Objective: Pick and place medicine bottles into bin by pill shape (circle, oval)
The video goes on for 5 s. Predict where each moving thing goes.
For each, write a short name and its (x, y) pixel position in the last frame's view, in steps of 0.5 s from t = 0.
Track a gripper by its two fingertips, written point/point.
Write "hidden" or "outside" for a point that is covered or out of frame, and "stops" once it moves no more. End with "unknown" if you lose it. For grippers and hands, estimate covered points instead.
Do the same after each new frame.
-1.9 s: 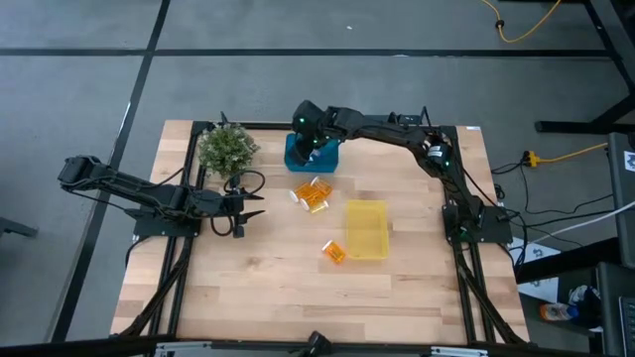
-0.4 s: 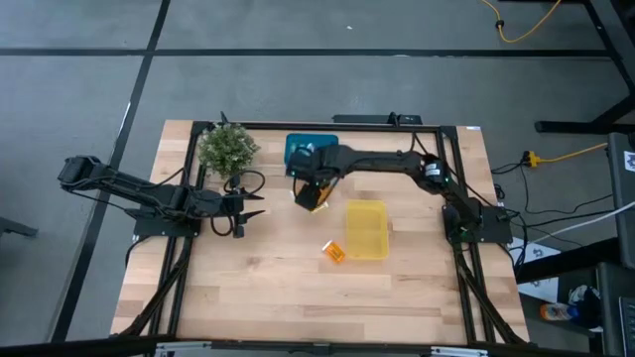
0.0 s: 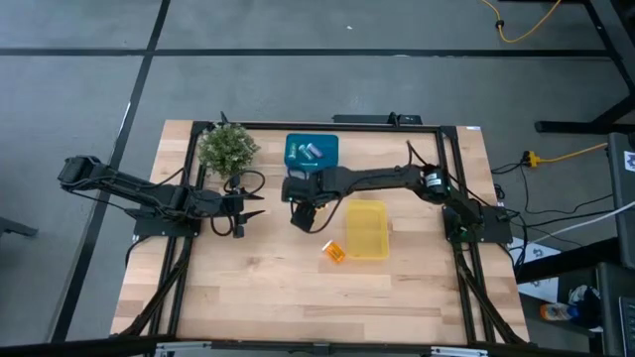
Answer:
robot's right gripper: (304, 207)/(309, 196) (320, 217)/(323, 206) (315, 216)/(316, 205) (318, 220)/(320, 209) (316, 219)/(318, 211) (311, 220)/(315, 214) (291, 207)/(294, 200) (290, 174)/(293, 167) (300, 144)/(305, 139) stops

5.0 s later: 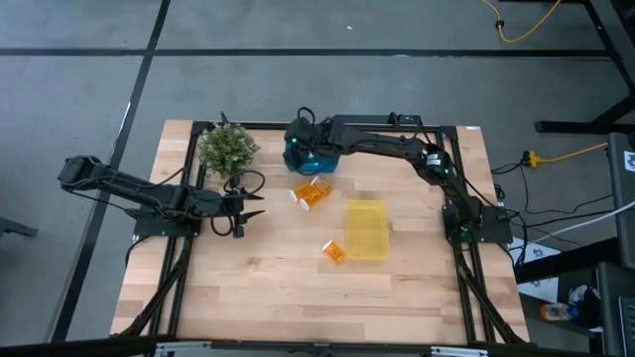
orange medicine bottle with white cap: (333, 252) (333, 252) (333, 252) (333, 252) (333, 252) (333, 252) (333, 252) (330, 253) (323, 255) (317, 255) (316, 253)
robot's right gripper: (299, 143)/(308, 136) (303, 152)/(311, 144) (294, 176)/(302, 167) (327, 221)/(333, 210) (331, 251)/(335, 238) (326, 252)/(331, 240) (327, 251)/(333, 240) (327, 258)/(332, 247) (315, 260)/(320, 249) (306, 260)/(310, 248) (309, 259)/(316, 242)

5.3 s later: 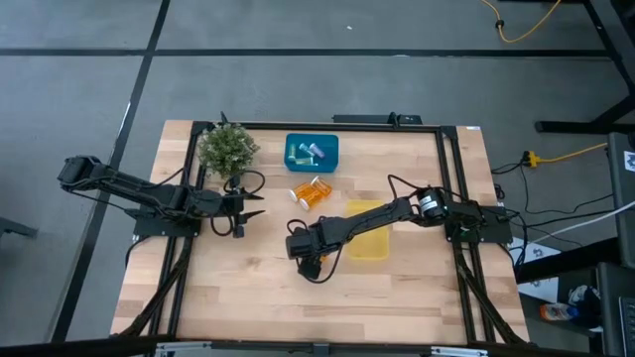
orange medicine bottle with white cap: (317, 253) hidden hidden hidden hidden hidden hidden (360, 219) stops
robot's right gripper: (309, 259)/(316, 242) (304, 257)/(310, 245) (305, 246)/(310, 234) (323, 213)/(333, 203) (348, 216)/(359, 208) (349, 218)/(363, 208) (335, 202)/(350, 193) (308, 212)/(316, 196) (313, 207)/(313, 189) stops

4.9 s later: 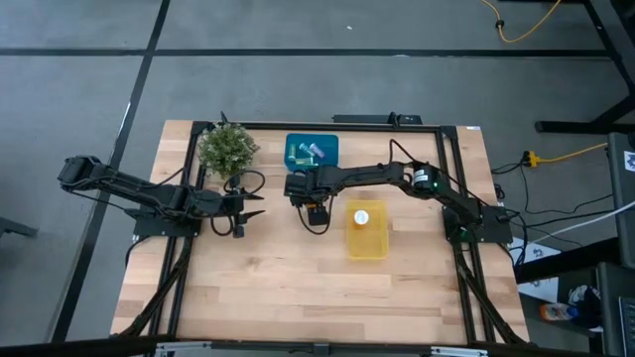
orange medicine bottle with white cap: (312, 200) hidden hidden hidden hidden hidden hidden hidden hidden (359, 237) (359, 237)
robot's right gripper: (313, 209)/(312, 193) (313, 207)/(316, 196) (337, 196)/(343, 186) (351, 219)/(359, 211) (368, 236)/(377, 228) (357, 242)/(368, 233) (357, 242)/(368, 233) (351, 235)/(362, 225) (318, 200)/(329, 190) (322, 182)/(333, 173) (324, 184)/(338, 170)

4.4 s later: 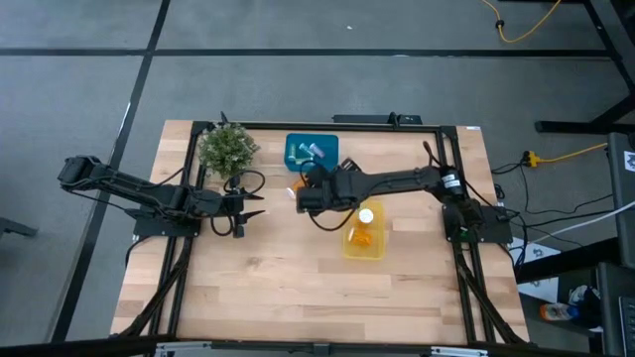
robot's right gripper: (321, 184)/(332, 175) (323, 183)/(335, 170) (316, 197)/(330, 183) (319, 191)/(332, 179) (316, 192)/(329, 180) (317, 192)/(328, 181) (317, 192)/(324, 185) (335, 198)/(344, 190) (355, 220)/(366, 215) (355, 235)/(367, 230) (351, 238)/(367, 231)

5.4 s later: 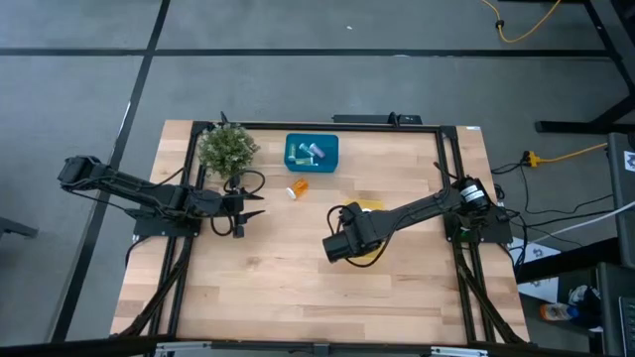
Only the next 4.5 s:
robot's right gripper: (350, 237)/(367, 229) (318, 225)/(330, 211) (296, 216)/(301, 198) (297, 211)/(295, 194) (294, 204)/(292, 187) (297, 196)/(295, 180) (299, 198)/(297, 182) (299, 206)/(299, 191) (297, 204)/(300, 194) (308, 201)/(312, 191)

